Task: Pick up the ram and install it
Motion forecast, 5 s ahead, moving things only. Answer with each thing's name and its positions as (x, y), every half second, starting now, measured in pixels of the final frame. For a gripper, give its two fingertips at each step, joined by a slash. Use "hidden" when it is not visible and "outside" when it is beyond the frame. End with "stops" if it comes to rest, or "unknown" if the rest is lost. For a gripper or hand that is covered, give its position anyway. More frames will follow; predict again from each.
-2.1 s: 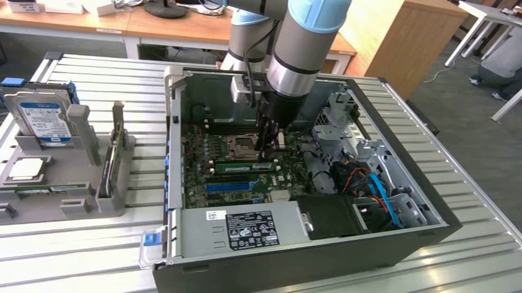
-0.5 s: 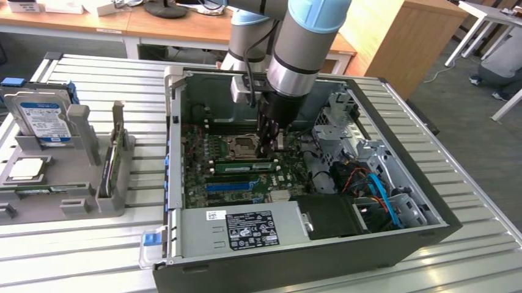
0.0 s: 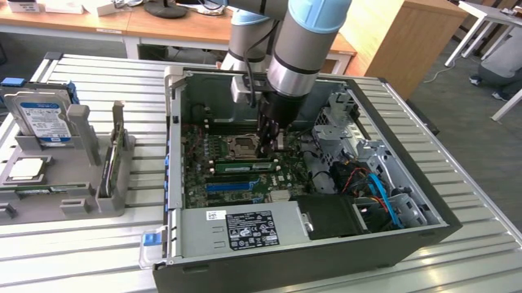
black robot gripper: (260, 159)/(260, 156) (264, 159)/(264, 156) (267, 159)/(267, 156) (269, 159)/(269, 156) (272, 159)/(272, 156) stops

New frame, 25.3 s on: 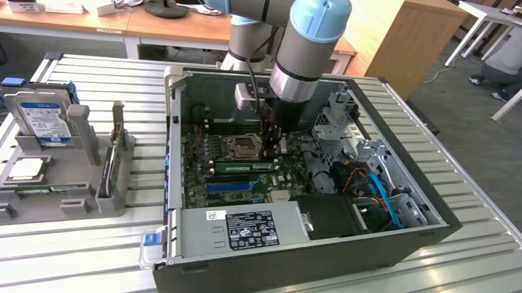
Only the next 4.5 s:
black robot gripper: (262, 161)/(262, 159) (257, 161)/(257, 159) (252, 161)/(252, 159) (249, 161)/(249, 159) (246, 161)/(246, 159) (242, 161)/(242, 159) (239, 161)/(239, 159) stops

